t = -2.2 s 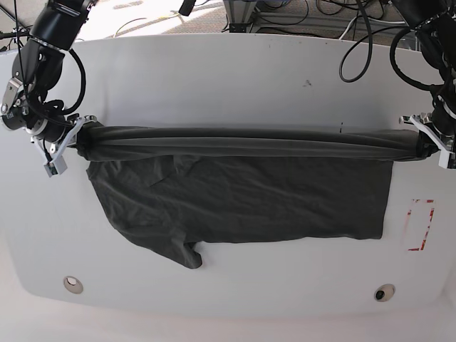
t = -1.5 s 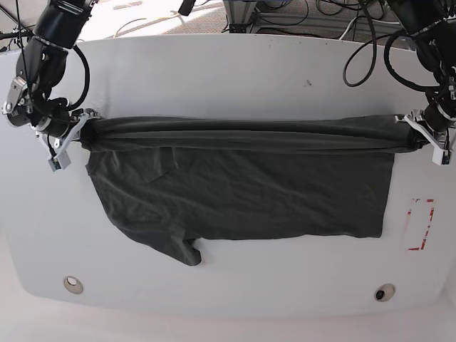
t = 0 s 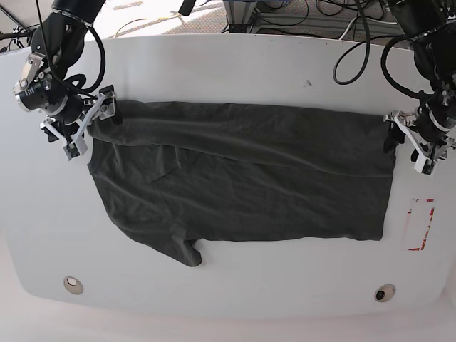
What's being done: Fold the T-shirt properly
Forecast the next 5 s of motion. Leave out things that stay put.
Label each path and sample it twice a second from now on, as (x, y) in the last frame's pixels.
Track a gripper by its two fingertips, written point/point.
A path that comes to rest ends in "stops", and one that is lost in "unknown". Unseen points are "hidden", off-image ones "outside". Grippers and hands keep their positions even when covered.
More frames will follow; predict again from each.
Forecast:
dark grey T-shirt: (237, 175) (237, 175) (237, 172) (239, 162) (251, 151) (251, 151) (251, 151) (252, 143) (253, 127) (251, 118) (251, 118)
robot's left gripper: (413, 164)/(389, 155) (410, 148)/(388, 143) (390, 138)/(383, 136) (399, 113)/(394, 111) (420, 83)/(414, 81) (436, 110)/(417, 104) (432, 115)/(414, 112) (414, 113)/(410, 113) (417, 88)/(414, 87) (430, 88)/(414, 84) (439, 131)/(419, 124)
robot's right gripper: (117, 126)/(83, 137) (108, 118)/(78, 121) (104, 115)/(84, 116) (87, 102)/(78, 104) (95, 71)/(85, 75) (102, 89)/(74, 99) (106, 92)/(79, 98) (103, 95)/(100, 95) (100, 74)/(98, 74) (99, 63)/(77, 69) (98, 95)/(69, 104)

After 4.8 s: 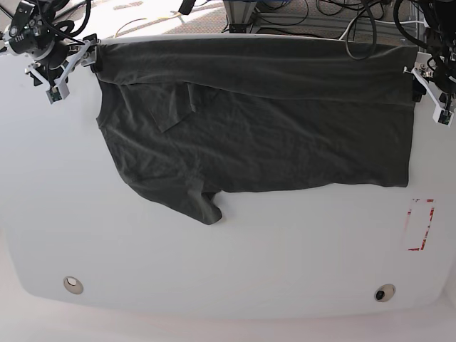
dark grey T-shirt: (251, 118) (251, 118) (251, 118) (251, 118) (251, 118) (251, 118) (251, 118) (251, 118) (251, 118) (252, 118) (249, 106)
robot's left gripper: (436, 110)/(417, 103) (445, 157)/(424, 153) (443, 181)/(423, 180) (418, 191)/(399, 190) (426, 191)/(407, 194) (421, 190)/(398, 193) (419, 179)/(396, 182) (409, 180)/(387, 184) (394, 182)/(393, 182) (398, 183)/(397, 183) (408, 175)/(406, 175)
robot's right gripper: (97, 73)/(67, 82) (110, 132)/(86, 138) (111, 177)/(88, 180) (137, 186)/(116, 189) (158, 191)/(137, 193) (151, 188)/(148, 188) (150, 188)/(148, 188) (150, 188)/(147, 188) (147, 189)/(147, 189) (130, 192)/(129, 192) (103, 161)/(103, 161)

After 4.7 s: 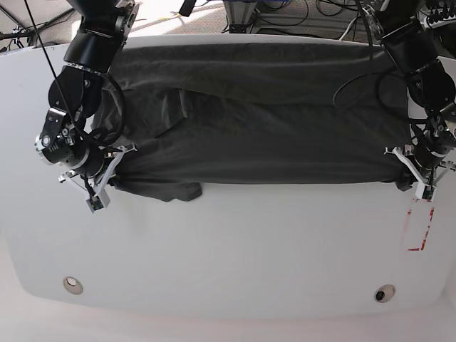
dark grey T-shirt: (253, 117) (247, 99) (244, 88) (243, 82) (242, 77) (242, 77) (239, 96) stops
robot's left gripper: (405, 184)/(404, 184) (410, 159)/(408, 158) (409, 117)/(408, 117) (411, 99)/(408, 98) (426, 111)/(405, 104) (397, 91)/(378, 85) (393, 115)/(374, 111) (390, 118)/(372, 113) stops
robot's right gripper: (121, 183)/(120, 184) (102, 138)/(101, 139) (103, 93)/(103, 93) (106, 81)/(103, 82) (104, 80)/(77, 84) (121, 81)/(118, 81) (97, 103)/(93, 103) (116, 141)/(87, 145) (161, 141)/(135, 148) (144, 142)/(143, 142) (121, 113)/(120, 114)

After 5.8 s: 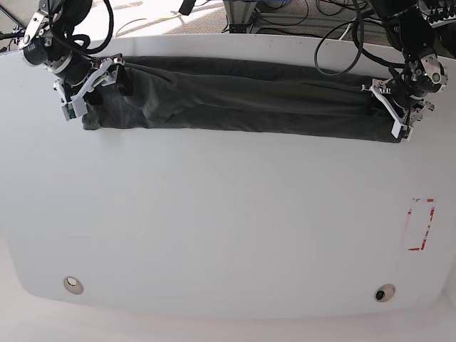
dark grey T-shirt: (239, 97) (239, 97) (239, 97) (239, 96) (240, 96) (241, 96) (240, 96) (237, 96) (234, 95) (218, 96) (205, 97)
robot's left gripper: (390, 118)/(372, 113) (390, 118)/(372, 113) (390, 118)/(372, 113) (395, 119)/(376, 114) (399, 140)/(378, 134) (437, 116)/(415, 117) (415, 113)/(393, 112) (398, 112)/(380, 112) (393, 103)/(391, 103) (334, 102)/(332, 100) (279, 107)/(276, 104)
robot's right gripper: (120, 100)/(94, 107) (142, 96)/(135, 98) (103, 92)/(96, 94) (131, 102)/(125, 105) (162, 91)/(155, 94) (159, 89)/(152, 92) (159, 90)/(153, 92) (154, 90)/(148, 93) stops

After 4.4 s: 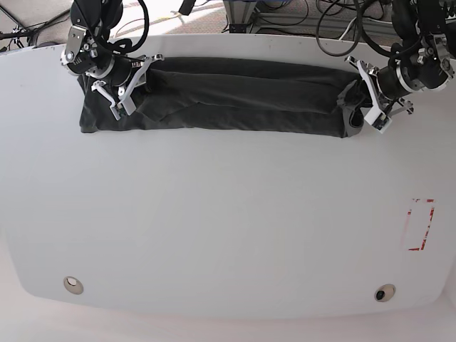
dark grey T-shirt: (220, 96) (207, 97) (203, 97) (204, 97) (204, 97) (203, 97) (201, 97) (202, 100) (203, 104) (213, 108) (224, 111)
robot's left gripper: (349, 106)/(347, 104) (289, 107)/(287, 105) (267, 107)/(265, 104) (236, 117)/(223, 98) (293, 121)/(279, 104) (301, 109)/(288, 95) (299, 111)/(286, 97) (310, 118)/(296, 106) (309, 124)/(295, 112) (329, 135)/(313, 125) (323, 122)/(320, 121)
robot's right gripper: (154, 90)/(148, 92) (154, 91)/(148, 93) (157, 93)/(151, 95) (157, 94)/(151, 96) (156, 102)/(148, 105) (117, 116)/(86, 116) (82, 103)/(61, 93) (124, 103)/(105, 99) (109, 100)/(107, 100) (105, 108)/(103, 108) (136, 117)/(134, 118)

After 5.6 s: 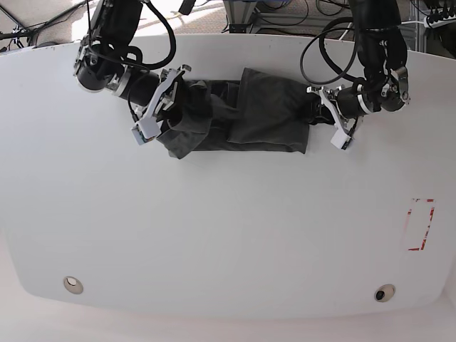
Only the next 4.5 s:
dark grey T-shirt: (238, 115) (246, 118) (254, 119) (260, 118) (266, 117) (271, 116) (276, 115) (278, 116) stops
robot's left gripper: (305, 121)/(302, 120) (304, 121)/(302, 120) (304, 121)/(301, 120) (305, 123)/(302, 122) (305, 123)/(302, 122) (331, 144)/(328, 142) (413, 145)/(409, 144) (439, 119)/(435, 119) (425, 114)/(422, 113) (354, 127)/(350, 125)
robot's right gripper: (204, 120)/(202, 121) (238, 130)/(236, 131) (256, 132)/(254, 134) (298, 119)/(297, 122) (301, 112)/(292, 127) (296, 107)/(276, 143) (280, 113)/(274, 124) (314, 106)/(308, 116) (324, 159)/(318, 169) (276, 130)/(271, 142)

